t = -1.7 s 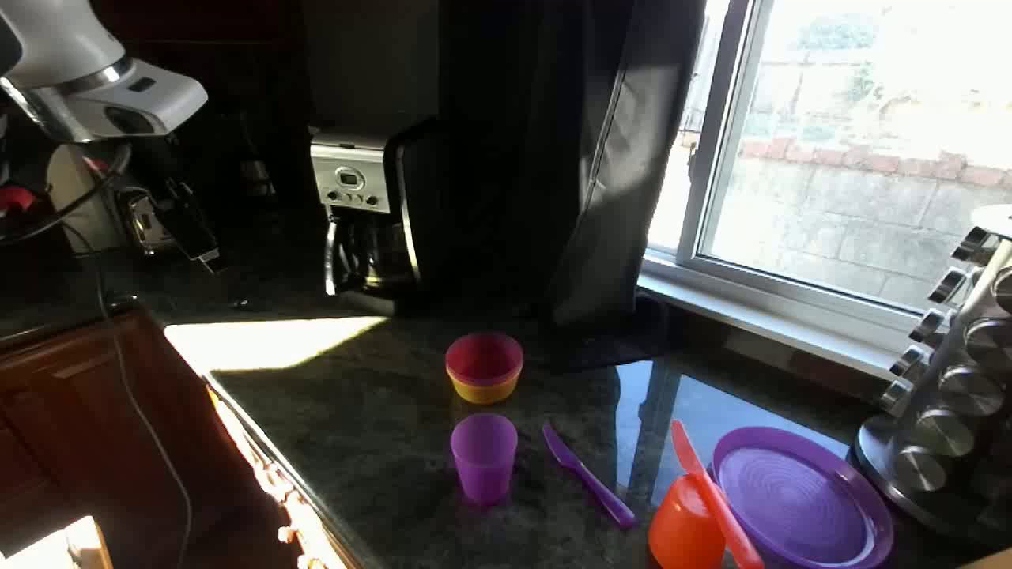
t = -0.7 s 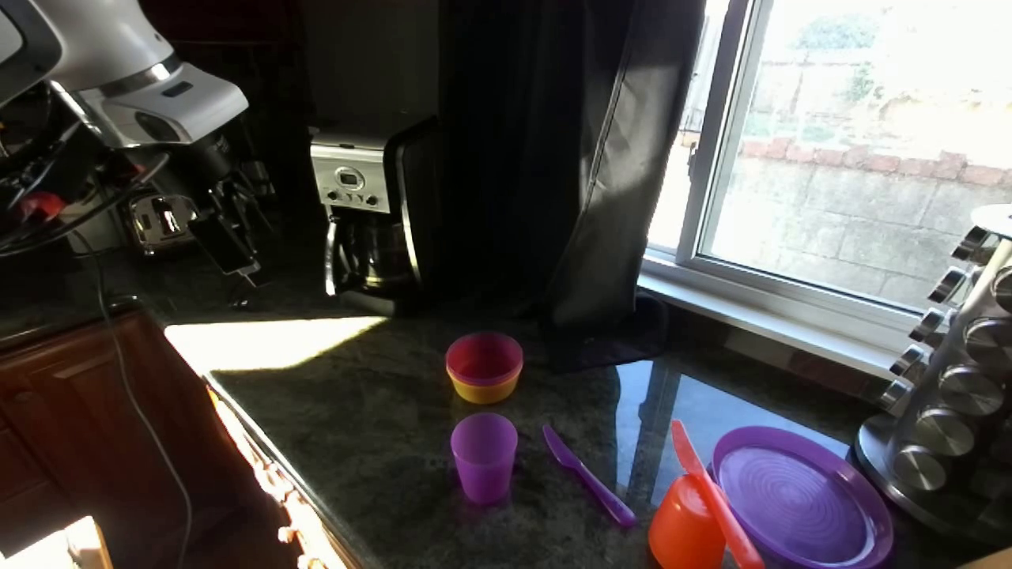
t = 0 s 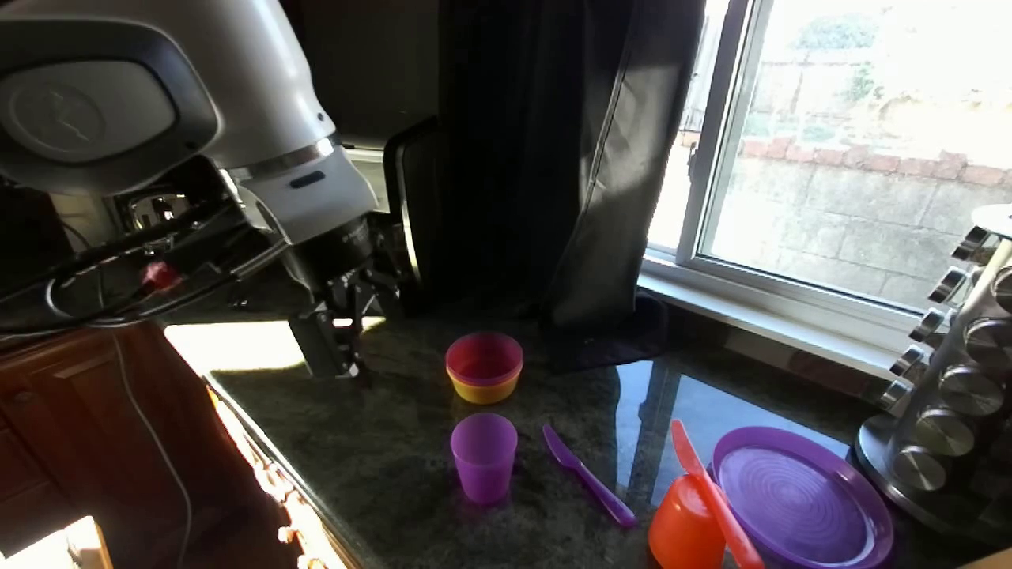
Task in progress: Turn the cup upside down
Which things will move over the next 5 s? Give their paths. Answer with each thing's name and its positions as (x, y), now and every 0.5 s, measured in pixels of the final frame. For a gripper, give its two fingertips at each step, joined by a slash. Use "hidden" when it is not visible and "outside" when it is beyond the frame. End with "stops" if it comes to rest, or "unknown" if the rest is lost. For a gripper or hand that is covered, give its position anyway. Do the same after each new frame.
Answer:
gripper: (368, 384)/(397, 325) (404, 435)/(447, 375) (440, 440)/(469, 376) (464, 453)/(481, 385) (482, 460)/(499, 393) (493, 483)/(515, 414) (514, 504)/(534, 438) (497, 508)/(521, 448) (485, 507)/(511, 452) (482, 499)/(509, 449) (498, 480)/(510, 457)

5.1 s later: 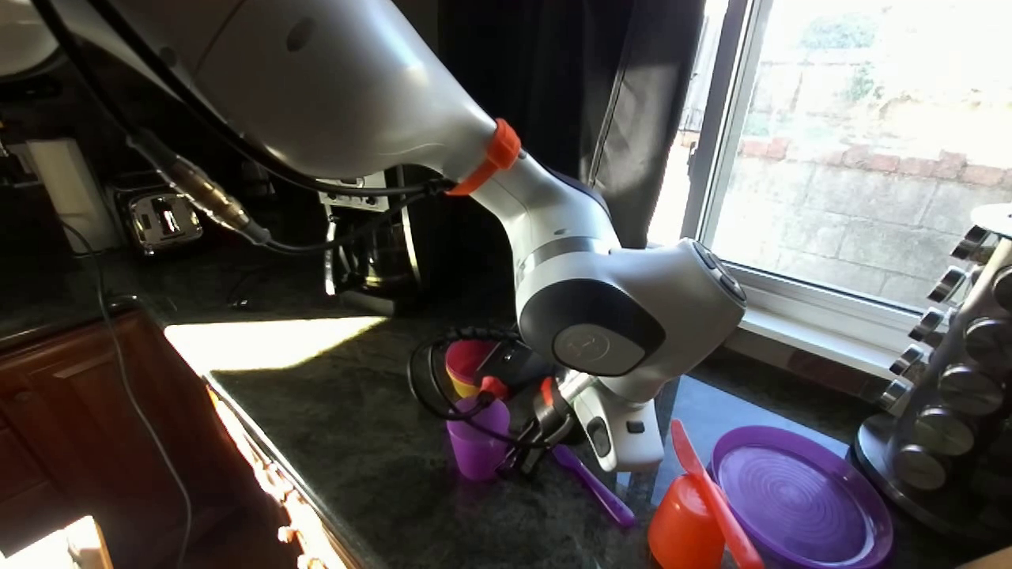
purple plastic cup: (478, 438) (479, 438) (474, 438) (470, 437) (480, 431) (490, 424) (500, 436) (510, 457) (483, 463) (461, 472) (456, 482)
gripper: (500, 476)/(510, 458) (500, 479)/(515, 451) (481, 488)/(509, 438) (455, 481)/(481, 440) (462, 476)/(484, 441) (488, 460)/(508, 422) (519, 472)/(542, 431) (512, 487)/(542, 446) (497, 490)/(536, 437) (481, 490)/(514, 433) (482, 507)/(503, 443)

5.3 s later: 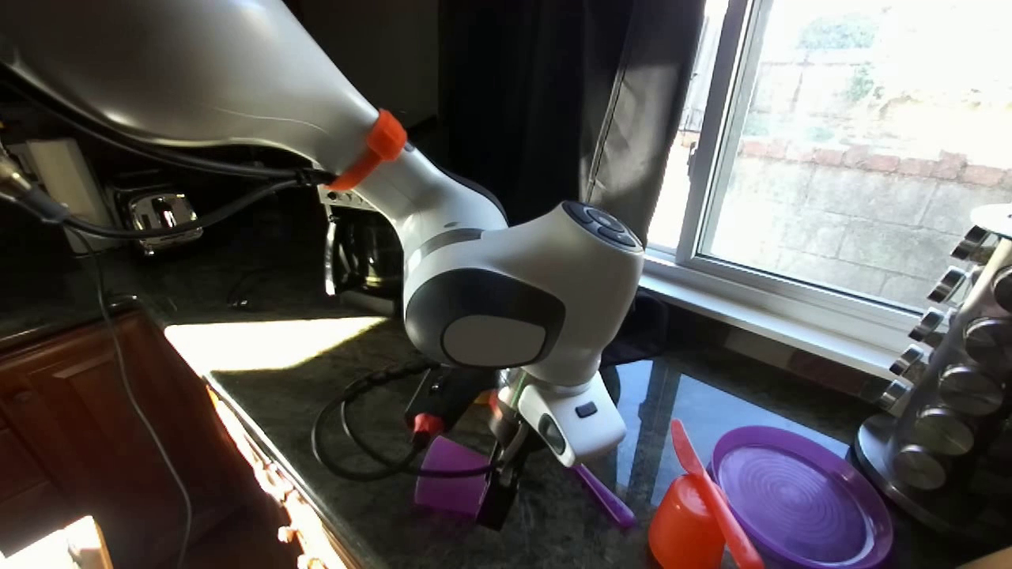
purple plastic cup: (455, 480) (456, 471) (466, 455) (494, 429) (503, 428) (501, 436) (491, 434) (493, 445) (504, 457) (512, 463) (512, 464)
gripper: (485, 522)/(502, 456) (479, 521)/(492, 463) (485, 494)/(499, 450) (522, 458)/(533, 411) (528, 457)/(537, 408) (530, 459)/(543, 411) (502, 450)/(521, 408) (506, 457)/(529, 415) (518, 466)/(540, 425) (531, 473)/(552, 433) (529, 476)/(549, 437)

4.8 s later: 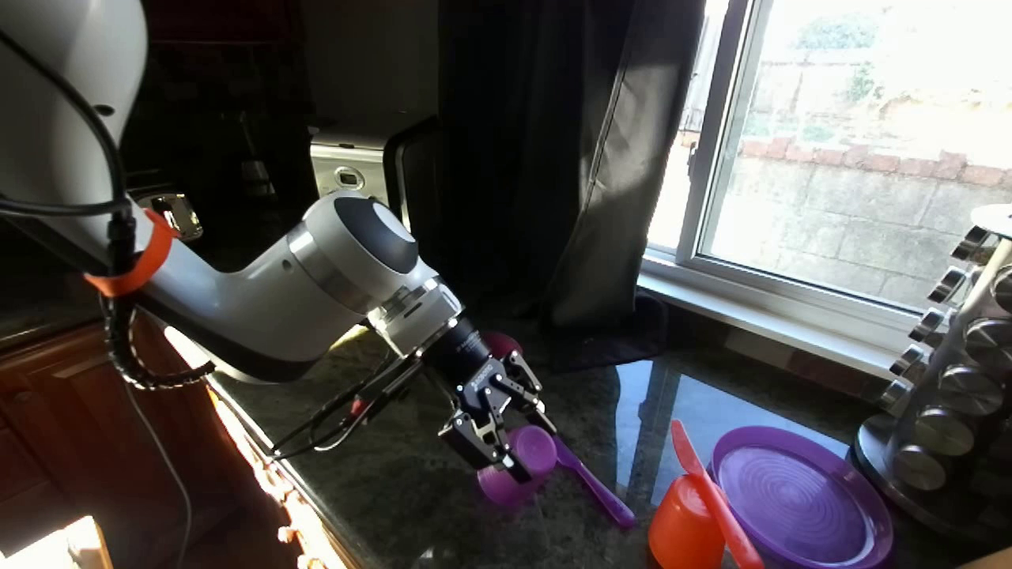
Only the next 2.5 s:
purple plastic cup: (516, 465) (506, 463) (496, 462) stops
gripper: (531, 473)/(550, 434) (522, 475)/(546, 428) (515, 464)/(543, 412) (516, 440)/(537, 388) (505, 438)/(516, 385) (520, 418)/(517, 364)

